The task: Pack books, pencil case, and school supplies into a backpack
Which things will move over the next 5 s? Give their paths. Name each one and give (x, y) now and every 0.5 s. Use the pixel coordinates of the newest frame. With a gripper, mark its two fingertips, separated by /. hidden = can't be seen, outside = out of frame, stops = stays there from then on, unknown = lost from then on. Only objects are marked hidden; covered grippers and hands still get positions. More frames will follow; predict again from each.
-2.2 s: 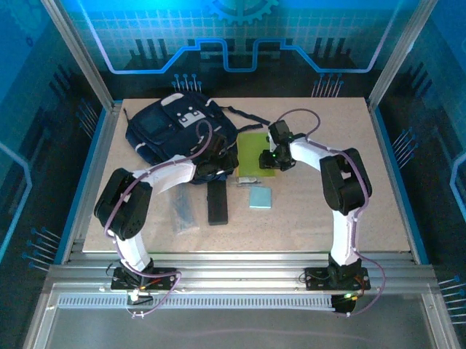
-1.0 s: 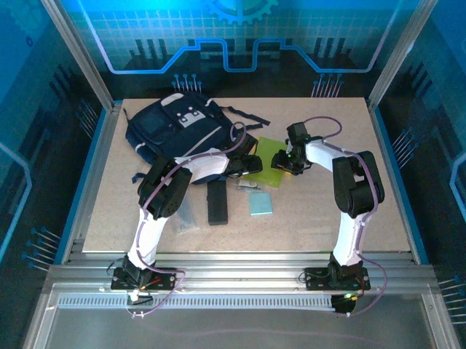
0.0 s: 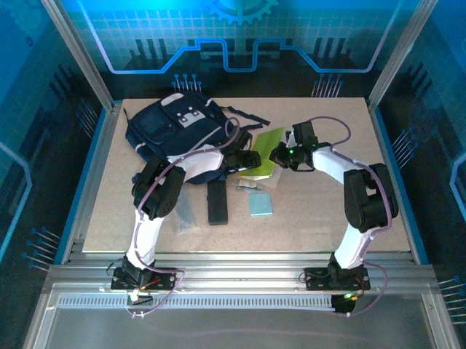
green notebook: (262, 156) (263, 146) (260, 144) (259, 142) (257, 131) (250, 123) (244, 126) (252, 127) (277, 130) (287, 144) (278, 150)
left gripper: (258, 163)/(254, 167) (244, 140)/(233, 153) (248, 138)/(238, 152) (247, 139)/(242, 147) (245, 133)/(243, 137) (243, 129)/(241, 133) (238, 131)/(236, 135) (236, 130)/(234, 136) (229, 129)/(224, 138) (233, 149)/(228, 155) (227, 147)/(224, 150)
right gripper: (271, 158)/(275, 161) (274, 147)/(277, 151) (271, 146)/(276, 150) (270, 144)/(279, 152) (257, 147)/(270, 161) (244, 144)/(255, 162) (248, 137)/(252, 152) (257, 137)/(259, 145) (282, 139)/(284, 144) (294, 151)/(297, 155) (287, 157)/(290, 161)

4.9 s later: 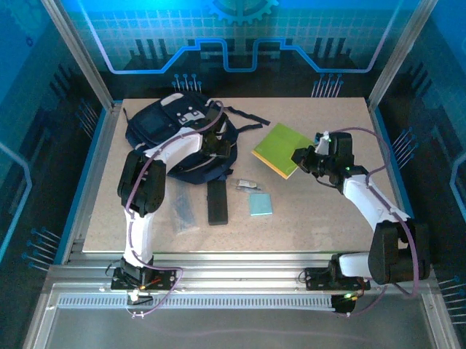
navy backpack: (183, 136) (184, 136) (185, 136) (190, 136) (197, 137) (204, 138) (205, 138) (206, 138) (208, 138) (213, 139) (217, 142)
green notebook: (283, 151) (257, 149) (228, 145) (208, 141) (199, 142) hidden hidden hidden hidden hidden hidden
left gripper: (228, 151)/(225, 153) (225, 133)/(222, 136) (222, 117)/(219, 120) (223, 109)/(220, 113) (232, 111)/(229, 115) (252, 120)/(245, 130) (219, 142)/(209, 156) (190, 159)/(183, 171) (186, 161)/(183, 167) (190, 159)/(188, 164) (197, 159)/(195, 163)
right gripper: (293, 158)/(296, 161) (266, 155)/(269, 159) (237, 150)/(240, 153) (216, 144)/(221, 151) (224, 141)/(231, 152) (267, 139)/(280, 151) (262, 152)/(277, 161) (230, 169)/(246, 175) (204, 181)/(219, 184) (197, 179)/(208, 181) (199, 175)/(205, 178)

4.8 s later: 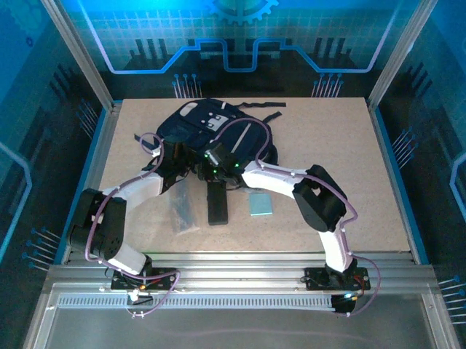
navy backpack: (216, 142) (217, 142) (221, 137) (219, 138) (218, 139) (217, 140) (219, 141) (224, 141) (236, 137) (247, 134) (248, 133)
left gripper: (197, 159)/(195, 163) (196, 159)/(194, 163) (201, 152)/(199, 156) (201, 153)/(196, 164) (200, 155)/(193, 172) (200, 156)/(191, 178) (201, 159)/(194, 175) (202, 158)/(195, 172) (206, 150)/(194, 168) (210, 142)/(194, 164) (216, 152)/(202, 174)
right gripper: (198, 174)/(205, 177) (199, 176)/(205, 178) (221, 172)/(225, 174) (216, 171)/(221, 174) (211, 171)/(216, 174) (213, 171)/(218, 175) (242, 173)/(247, 176) (256, 172)/(262, 175) (248, 166)/(255, 169) (239, 160)/(247, 163) (233, 161)/(243, 164)

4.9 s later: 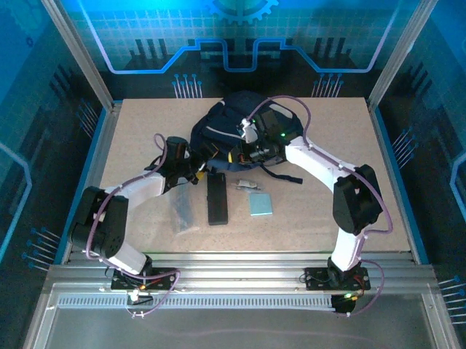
navy backpack: (248, 132) (248, 134) (241, 135) (235, 135) (229, 138) (229, 138) (229, 138) (230, 137) (228, 135) stops
left gripper: (216, 151)/(201, 174) (216, 157)/(204, 170) (208, 154)/(197, 166) (197, 142)/(184, 156) (187, 136)/(173, 152) (191, 136)/(176, 154) (198, 137)/(183, 155) (206, 138)/(189, 157) (205, 132)/(188, 151) (204, 128)/(186, 146) (208, 130)/(189, 148)
right gripper: (230, 158)/(240, 161) (247, 176)/(255, 177) (274, 167)/(280, 167) (268, 165)/(281, 167) (257, 157)/(272, 161) (250, 153)/(266, 157) (246, 149)/(261, 154) (241, 146)/(256, 151) (236, 148)/(252, 154) (235, 146)/(251, 152) (230, 151)/(244, 158)

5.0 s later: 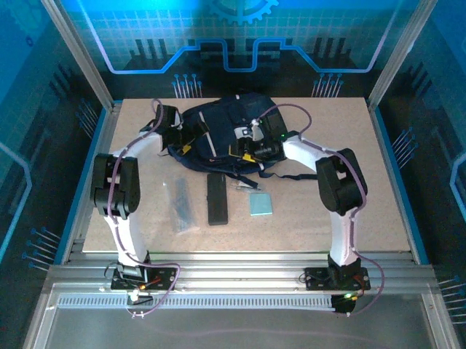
left gripper: (208, 130)/(189, 148) (209, 133)/(192, 151) (209, 133)/(192, 151) (211, 133)/(193, 151) (218, 139)/(202, 154) (244, 153)/(236, 159) (245, 159)/(241, 163) (245, 163)/(241, 167) (243, 164)/(240, 167) (241, 164)/(237, 167) (232, 166)/(229, 169)
right gripper: (230, 151)/(244, 158) (234, 152)/(248, 160) (230, 151)/(245, 159) (223, 146)/(236, 153) (251, 145)/(264, 152) (271, 151)/(283, 161) (277, 155)/(283, 162) (277, 156)/(282, 161) (278, 155)/(282, 161) (278, 155)/(282, 160) (279, 151)/(285, 157)

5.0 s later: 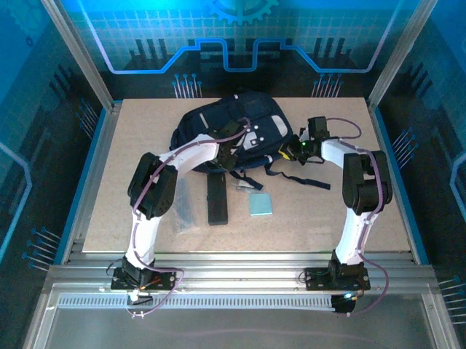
navy backpack: (233, 132) (236, 132) (246, 135) (245, 137) (239, 137) (230, 137) (233, 139) (237, 141) stops
black pencil case: (217, 199) (217, 199) (217, 199) (217, 199) (216, 199) (215, 199) (217, 203) (220, 208) stops
left gripper: (232, 167)/(228, 169) (230, 164)/(227, 166) (244, 157)/(240, 159) (249, 160)/(246, 163) (238, 166)/(234, 169) (219, 172)/(215, 174) (231, 167)/(227, 169) (248, 160)/(245, 163) (237, 174)/(232, 175) (236, 176)/(223, 177) (236, 178)/(220, 178)
right gripper: (280, 151)/(285, 157) (292, 140)/(300, 150) (275, 141)/(285, 152) (261, 151)/(267, 159) (267, 150)/(272, 157) (282, 143)/(288, 151) (272, 148)/(276, 157) (257, 154)/(259, 166) (254, 149)/(261, 162) stops

